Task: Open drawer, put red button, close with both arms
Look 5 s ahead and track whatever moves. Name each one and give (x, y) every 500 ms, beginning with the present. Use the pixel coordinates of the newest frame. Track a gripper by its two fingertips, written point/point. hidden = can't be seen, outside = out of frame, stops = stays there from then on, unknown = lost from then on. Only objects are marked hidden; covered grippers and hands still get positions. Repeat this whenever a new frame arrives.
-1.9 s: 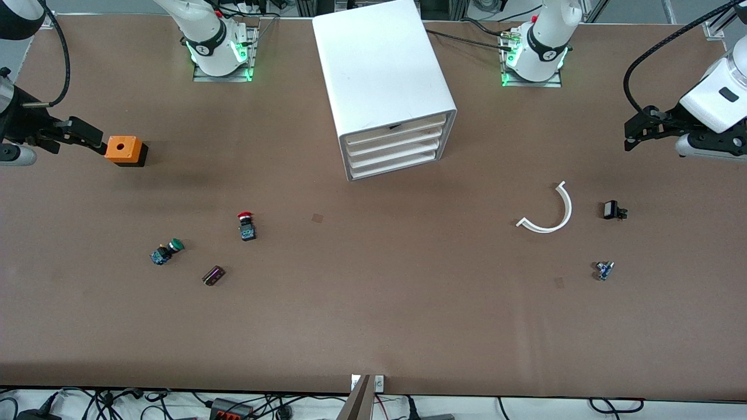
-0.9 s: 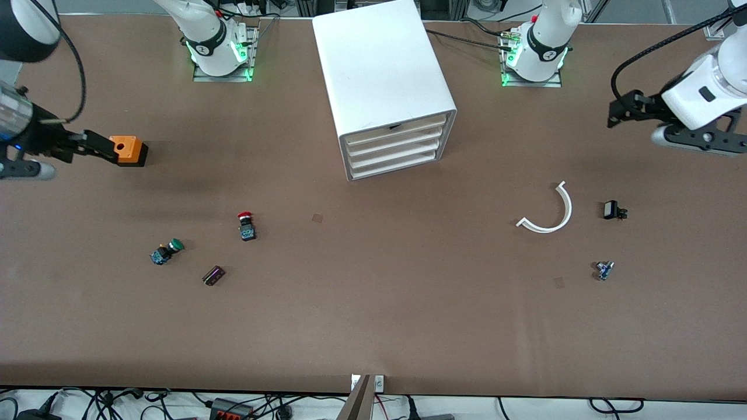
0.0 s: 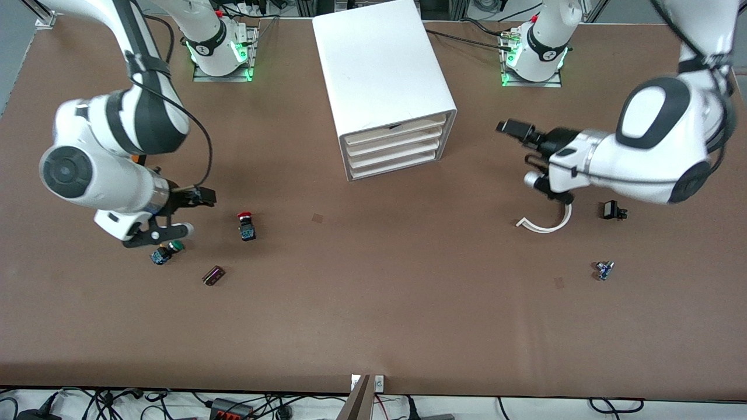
red push button: (246, 226) (246, 226) (246, 226) (246, 226) (246, 228) (246, 233) (246, 238) (287, 224) (366, 181) hidden hidden
white cabinet drawer: (396, 133) (396, 133) (396, 133) (396, 133) (396, 137) (398, 147) (400, 158) stops
robot's left gripper: (497, 128)/(521, 143) (448, 158)/(459, 176) (424, 146)/(430, 164) (419, 138)/(422, 151) (413, 138)/(414, 142) (417, 157)/(418, 161) (421, 179)/(422, 187) (435, 173)/(441, 192) (469, 165)/(490, 178) (514, 176)/(547, 185) (553, 196)/(588, 201)
robot's right gripper: (173, 210)/(210, 203) (214, 226)/(247, 217) (228, 232)/(259, 223) (231, 231)/(261, 223) (232, 230)/(259, 223) (239, 230)/(253, 226) (233, 247)/(248, 243) (281, 246)/(297, 238) (357, 201)/(372, 193) (384, 179)/(398, 172) (386, 179)/(399, 172)

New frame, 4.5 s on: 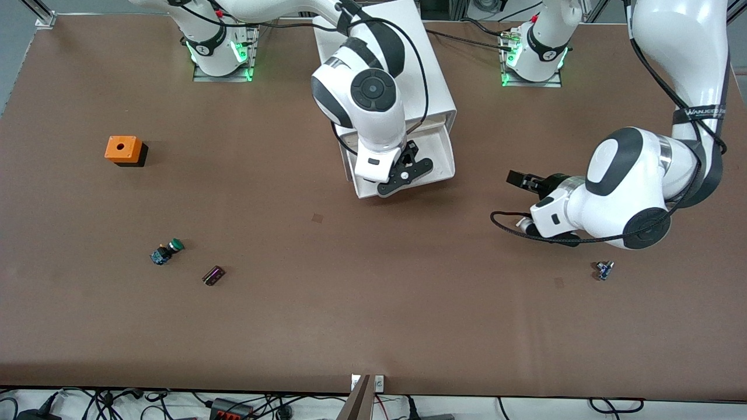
white cabinet drawer: (400, 160) (400, 160) (400, 160) (400, 160) (400, 160) (400, 160) (400, 160) (400, 158) (396, 136) stops
robot's left gripper: (512, 175)/(544, 184) (552, 195)/(587, 201) (567, 214)/(602, 217) (566, 214)/(600, 217) (553, 212)/(587, 216) (493, 214)/(528, 211) (413, 212)/(446, 206) (395, 191)/(426, 184) (386, 159)/(417, 155) (391, 156)/(422, 151) (424, 188)/(457, 178)
robot's right gripper: (384, 179)/(398, 172) (386, 179)/(399, 172) (392, 172)/(405, 165) (384, 177)/(413, 163) (327, 213)/(368, 207) (193, 238)/(237, 236) (126, 227)/(171, 230) (49, 200)/(93, 204) (48, 188)/(92, 190) (45, 177)/(90, 179) (49, 152)/(94, 155)

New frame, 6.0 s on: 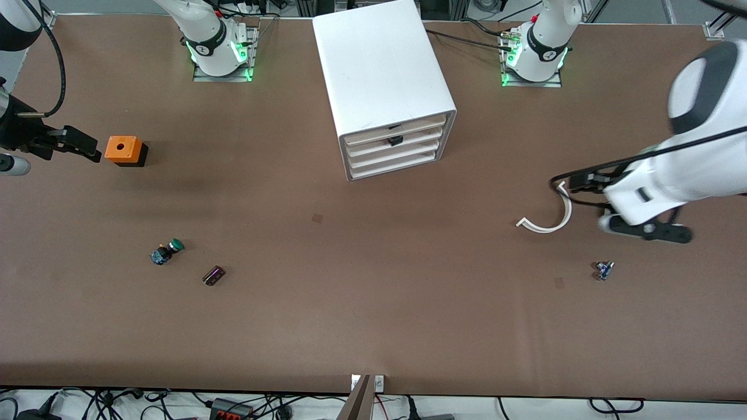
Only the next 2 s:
robot's left gripper: (572, 188)/(617, 195) (620, 154)/(670, 158) (623, 142)/(670, 145) stops

